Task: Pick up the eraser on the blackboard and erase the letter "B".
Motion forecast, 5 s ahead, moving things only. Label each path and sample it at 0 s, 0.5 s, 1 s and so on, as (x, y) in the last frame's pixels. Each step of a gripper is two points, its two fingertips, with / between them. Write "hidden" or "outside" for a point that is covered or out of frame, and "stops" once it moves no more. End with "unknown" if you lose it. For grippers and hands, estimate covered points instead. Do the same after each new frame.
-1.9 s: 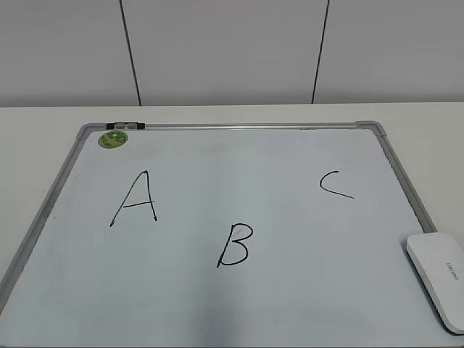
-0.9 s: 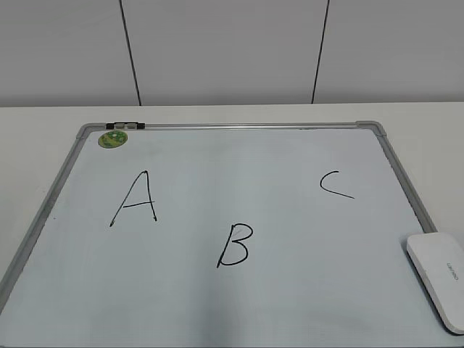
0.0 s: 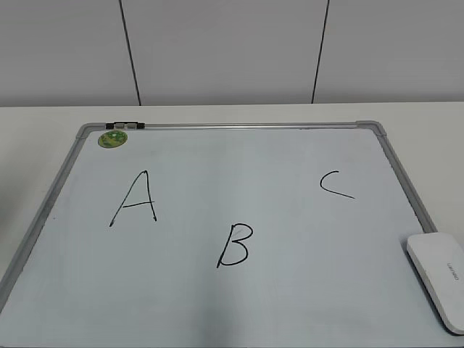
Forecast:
robot's left gripper: outside outside outside/(36, 159) (26, 179)/(62, 180) (28, 197)/(62, 198) (35, 203)/(63, 204) (41, 211)/(64, 211) (54, 211)/(58, 211) stops

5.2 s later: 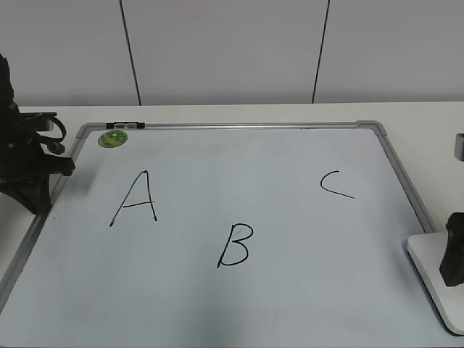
white board eraser: (447, 281) (447, 281) (447, 281) (447, 281) (447, 281) (447, 281) (447, 281) (373, 226) (297, 220) (285, 223) (268, 240)
robot's right gripper: (456, 281)/outside (435, 283)/outside (425, 283)/outside (435, 279)/outside (427, 284)/outside (429, 289)/outside (429, 289)/outside (362, 227)/(399, 218) (279, 225)/(310, 212) (263, 225)/(294, 213) (254, 243)/(284, 231)

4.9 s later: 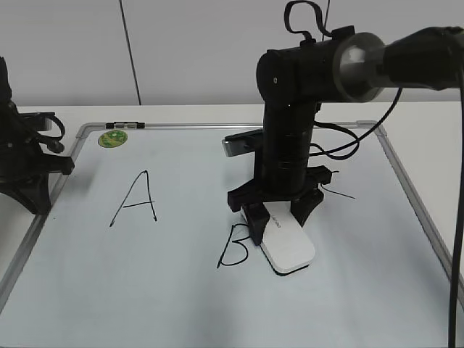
white board eraser: (278, 236) (237, 252) (230, 253) (248, 237) (298, 212) (410, 202) (423, 207) (418, 205) (415, 212) (411, 220) (410, 221)
robot's left gripper: (58, 211)/(61, 211) (57, 211)/(60, 211) (56, 212)/(60, 212) (55, 212)/(58, 212) (55, 212)/(58, 212) (55, 212)/(58, 212) (55, 212)/(58, 212) (54, 212)/(58, 212) (54, 212)/(58, 212) (55, 212)/(58, 212) (41, 188)/(64, 188)
robot's right gripper: (255, 241)/(286, 229) (214, 260)/(244, 241) (195, 269)/(226, 246) (225, 241)/(255, 225) (263, 210)/(292, 197) (380, 202)/(419, 194) (400, 207)/(438, 207) (397, 207)/(434, 206) (392, 216)/(428, 216) (388, 221)/(429, 221) (388, 214)/(431, 213)

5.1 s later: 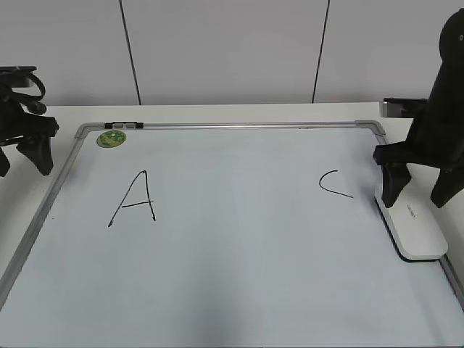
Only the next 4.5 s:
robot's left gripper: (31, 174)/(66, 173) outside/(45, 148) outside outside stops
robot's right gripper: (388, 207)/(431, 207) (403, 191)/(446, 191) (439, 218)/outside outside outside stops

